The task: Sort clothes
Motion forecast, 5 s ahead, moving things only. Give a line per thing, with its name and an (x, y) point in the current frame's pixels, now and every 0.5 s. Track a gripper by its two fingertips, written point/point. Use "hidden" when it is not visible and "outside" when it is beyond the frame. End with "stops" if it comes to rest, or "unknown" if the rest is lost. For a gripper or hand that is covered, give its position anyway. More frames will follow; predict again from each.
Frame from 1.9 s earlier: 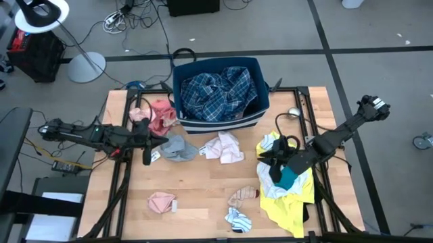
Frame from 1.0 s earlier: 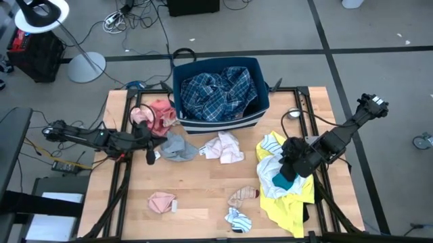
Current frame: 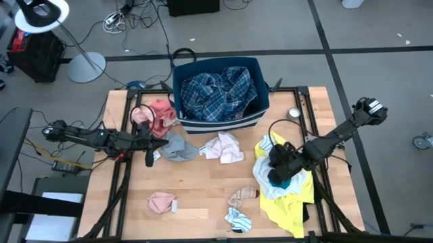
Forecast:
white garment: (279, 177) (277, 173) (237, 149) (222, 120) (208, 91) (202, 99) (201, 102) stops
teal sock: (281, 178) (286, 174) (254, 154) (247, 148) (240, 143) stops
teal sock: (281, 179) (286, 176) (253, 157) (245, 153) (238, 148) stops
robot's right gripper: (269, 164)/(269, 164) (259, 158)/(259, 158) (249, 133)/(249, 133) (227, 82)/(227, 82) (215, 64)/(215, 64) (206, 97)/(206, 97) (206, 98)/(208, 96) (226, 87)/(229, 83) (247, 111)/(251, 106) (249, 141)/(252, 136) (240, 157)/(243, 152)

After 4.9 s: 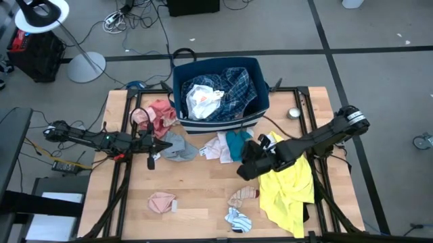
teal sock: (238, 142) (238, 142) (238, 142) (237, 142) (233, 141) (219, 129) (223, 88) (228, 94) (231, 99) stops
robot's right gripper: (240, 156)/(243, 151) (238, 157)/(240, 152) (236, 151)/(239, 147) (236, 153)/(236, 152) (229, 148)/(229, 148) (220, 124)/(220, 124) (225, 84)/(225, 83) (229, 87)/(231, 84) (246, 102)/(250, 96) (267, 136)/(271, 131) (283, 157)/(288, 154)

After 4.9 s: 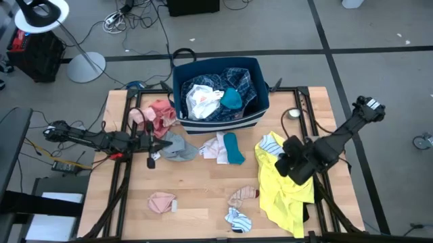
blue striped sock: (273, 146) (273, 146) (271, 143) (265, 128) (256, 113) (239, 102) (226, 94) stops
robot's right gripper: (281, 156)/(285, 152) (285, 159)/(289, 156) (279, 155)/(280, 155) (278, 138)/(278, 138) (258, 103)/(258, 103) (236, 81)/(236, 81) (219, 94)/(221, 93) (226, 89)/(230, 84) (243, 114)/(247, 108) (245, 145)/(248, 139) (234, 154)/(237, 149)

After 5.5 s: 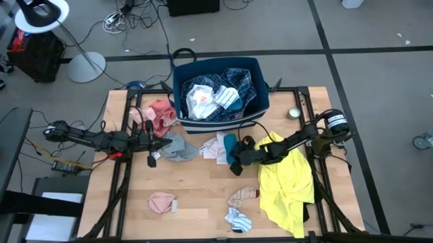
teal sock: (232, 149) (232, 149) (232, 149) (232, 149) (231, 147) (231, 141) (227, 106) (230, 101) (233, 97) (237, 99) (237, 99)
robot's left gripper: (172, 141)/(172, 141) (173, 143)/(173, 143) (173, 143)/(173, 143) (173, 143)/(173, 143) (173, 143)/(173, 143) (173, 143)/(173, 143) (172, 143)/(172, 143) (172, 143)/(173, 145) (173, 149)/(173, 153) (173, 153)/(173, 157) (180, 156)/(180, 156)
robot's right gripper: (230, 154)/(230, 153) (234, 142)/(234, 142) (235, 147)/(235, 146) (226, 151)/(229, 146) (227, 148)/(228, 148) (230, 140)/(230, 140) (226, 106)/(226, 106) (226, 90)/(227, 88) (233, 92)/(237, 85) (251, 107)/(255, 101) (254, 141)/(258, 134)

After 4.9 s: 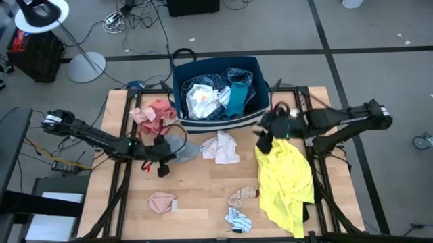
gray underwear: (180, 148) (185, 147) (201, 130) (207, 93) (210, 84) (210, 93) (211, 97) stops
robot's left gripper: (177, 157)/(177, 157) (186, 149)/(186, 149) (191, 106)/(191, 106) (204, 62)/(204, 62) (203, 64)/(203, 64) (199, 76)/(201, 80) (181, 89)/(182, 93) (161, 108)/(163, 112) (160, 118)/(162, 121) (160, 119)/(162, 121) (157, 129)/(160, 130)
robot's right gripper: (253, 132)/(257, 125) (252, 157)/(255, 151) stops

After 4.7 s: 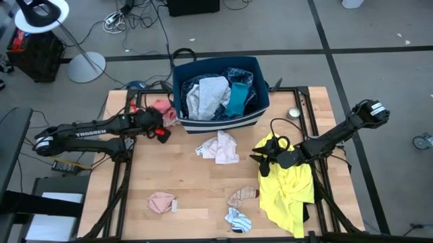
coral underwear: (160, 117) (160, 117) (160, 117) (160, 118) (161, 118) (162, 118) (163, 119) (164, 116) (160, 106) (165, 89) (181, 74)
light pink garment: hidden (142, 115) (142, 115) (143, 116) (144, 116) (145, 117) (145, 117) hidden (147, 124) stops
beige garment with tag: (170, 122) (170, 122) (170, 122) (171, 122) (172, 122) (173, 123) (175, 124) (177, 128) (180, 136) stops
robot's left gripper: (161, 122)/(163, 125) (156, 130)/(159, 132) (160, 131)/(162, 133) (159, 130)/(163, 132) (158, 132)/(162, 135) (159, 134)/(162, 136) (166, 141)/(166, 141) (160, 118)/(160, 118) (152, 92)/(152, 92) (152, 68)/(152, 68) (169, 48)/(169, 48)

